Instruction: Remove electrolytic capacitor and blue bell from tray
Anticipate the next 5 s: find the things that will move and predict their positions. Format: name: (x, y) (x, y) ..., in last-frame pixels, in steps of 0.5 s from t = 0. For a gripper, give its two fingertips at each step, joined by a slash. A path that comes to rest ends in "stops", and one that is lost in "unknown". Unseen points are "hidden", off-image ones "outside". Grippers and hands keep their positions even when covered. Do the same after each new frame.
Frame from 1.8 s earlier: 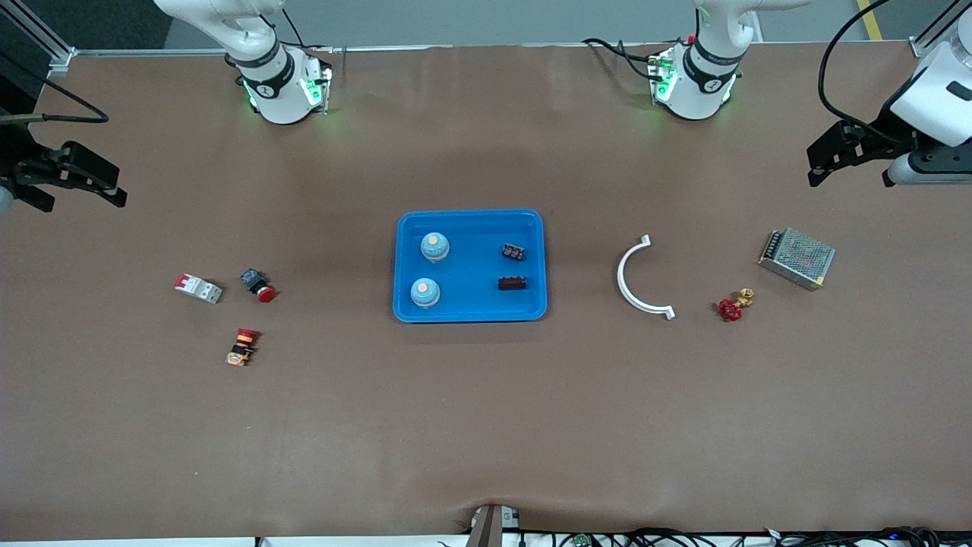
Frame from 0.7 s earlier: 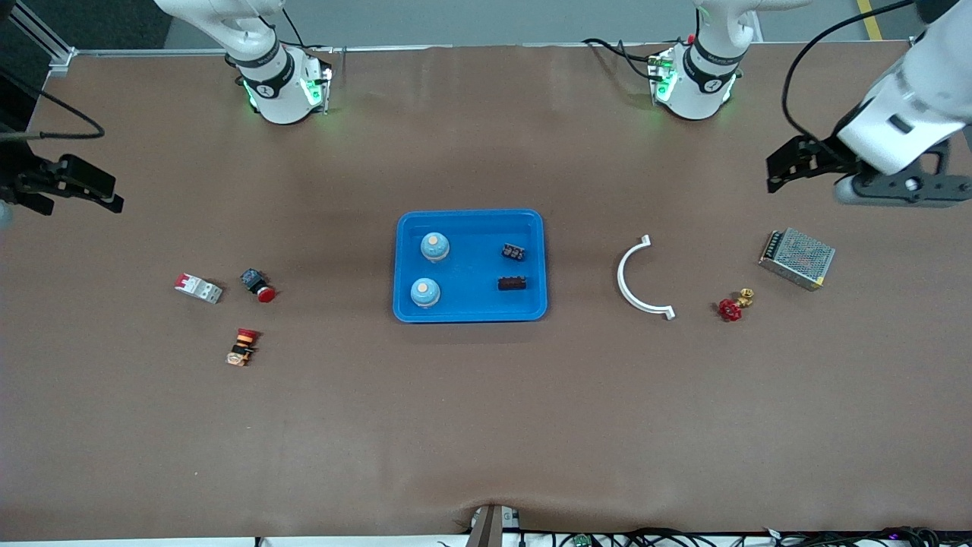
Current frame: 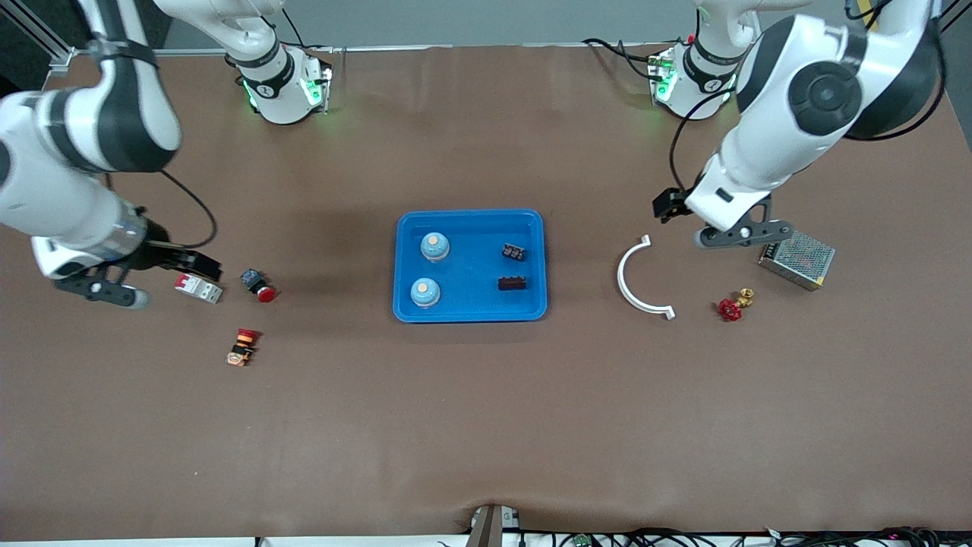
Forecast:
blue bell: (434, 246) (434, 246) (434, 246) (434, 246) (434, 246) (434, 246) (431, 245) (427, 243) hidden hidden (167, 324)
robot's left gripper: (664, 220)/(715, 215) (604, 239)/(647, 226) (556, 251)/(592, 233) (523, 263)/(553, 238) (508, 266)/(535, 239) (507, 262)/(531, 235) (506, 260)/(525, 238) (510, 262)/(519, 251) (525, 291)/(533, 279) (612, 316)/(624, 304) (704, 323)/(717, 312)
robot's right gripper: (172, 265)/(217, 276) (276, 247)/(313, 270) (362, 237)/(391, 262) (398, 238)/(424, 262) (414, 234)/(440, 259) (422, 236)/(448, 259) (431, 241)/(449, 256) (417, 230)/(437, 247) (304, 253)/(334, 262) (191, 300)/(225, 297) (132, 333)/(165, 324)

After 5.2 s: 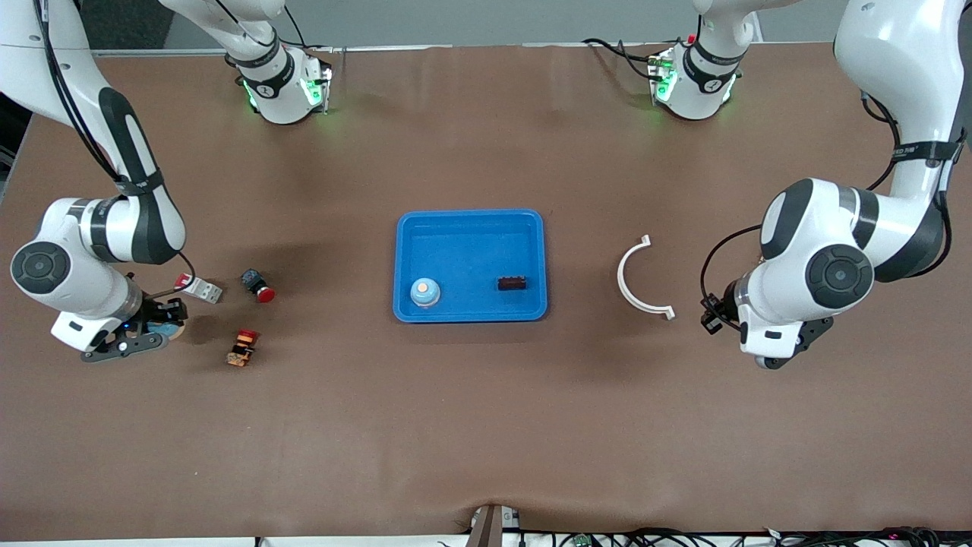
blue bell: (167, 324) (179, 327) (184, 331) stops
robot's left gripper: (710, 315)/(723, 305) (700, 302)/(712, 292) (684, 296)/(695, 286) (676, 287)/(686, 276) (678, 283)/(689, 273) (679, 304)/(706, 276) (658, 324)/(681, 290) (604, 324)/(621, 287) (550, 314)/(559, 275) (523, 301)/(526, 267) (515, 295)/(517, 268)
robot's right gripper: (149, 330)/(179, 323) (162, 333)/(191, 327) (170, 335)/(197, 330) (163, 340)/(202, 332) (175, 320)/(212, 327) (242, 302)/(274, 320) (311, 282)/(339, 307) (397, 252)/(424, 278) (418, 253)/(445, 277) (407, 268)/(434, 292) (410, 276)/(437, 300)

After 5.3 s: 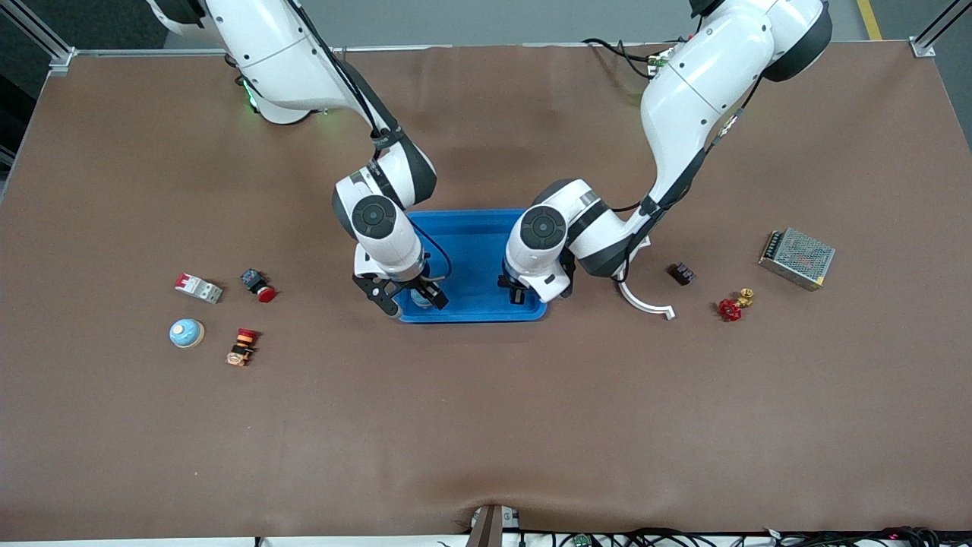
blue bell: (425, 292) (425, 292) (399, 282) (381, 275) hidden (226, 286) (227, 277) (219, 266) (210, 258) stops
dark brown capacitor: (512, 283) (515, 289) (564, 303) (610, 317) (648, 334) (657, 346) stops
robot's left gripper: (514, 290)/(515, 277) (519, 298)/(520, 285) (572, 312)/(574, 298) (608, 322)/(612, 309) (653, 341)/(656, 328) (659, 354)/(662, 342) (664, 363)/(671, 343) (684, 398)/(703, 361) (726, 363)/(765, 331) (771, 311)/(824, 287) (792, 274)/(854, 257)
robot's right gripper: (413, 279)/(439, 302) (418, 283)/(437, 300) (418, 277)/(435, 297) (337, 266)/(362, 282) (245, 277)/(277, 275) (206, 291)/(237, 283) (211, 277)/(240, 268) (199, 264)/(225, 254) (193, 260)/(218, 250) stops

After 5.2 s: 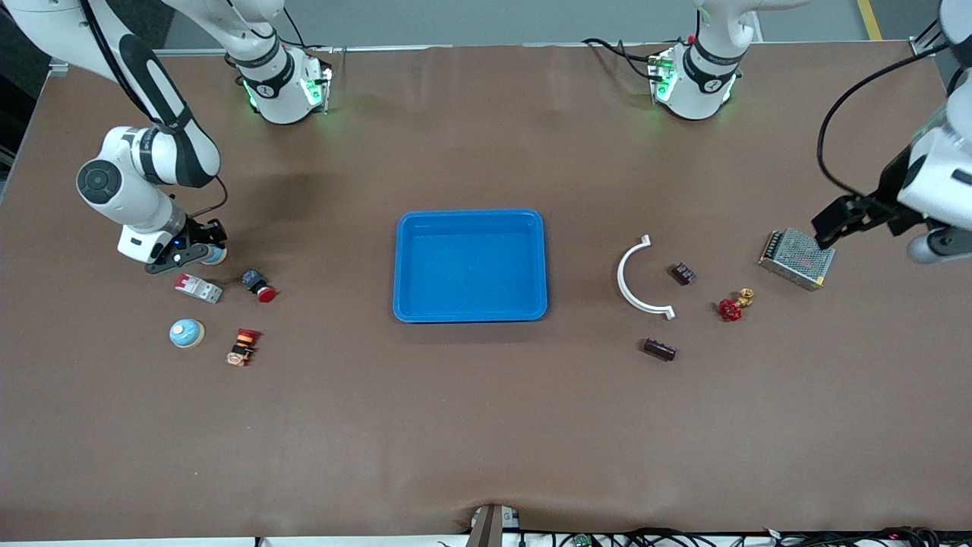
robot's left gripper: (819, 247)/(884, 234) (835, 206)/(904, 199) (821, 181)/(887, 176) (802, 179)/(865, 173) (801, 180)/(863, 174) (800, 179)/(862, 173) (799, 179)/(862, 173) (803, 178)/(866, 172) (809, 177)/(872, 171) stops
robot's right gripper: (195, 255)/(220, 246) (198, 257)/(223, 248) (200, 259)/(224, 250) (194, 261)/(231, 247) (160, 246)/(203, 232) (107, 246)/(157, 237) (35, 220)/(98, 222) (19, 208)/(76, 221) (9, 204)/(64, 220) (10, 186)/(66, 202) outside/(56, 194)

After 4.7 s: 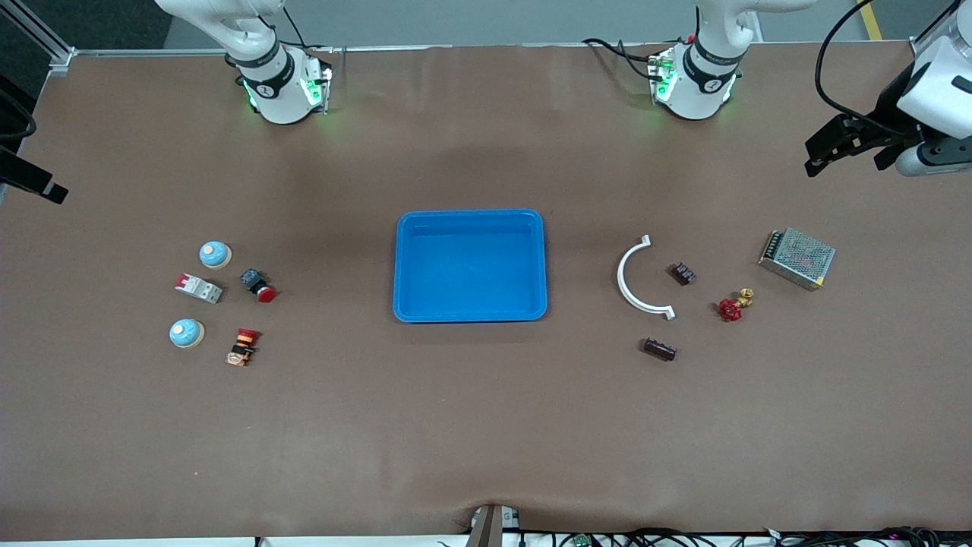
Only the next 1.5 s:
robot's right gripper: (7, 182)/(64, 197) outside/(43, 188) outside/(65, 201) (37, 213)/(105, 210)

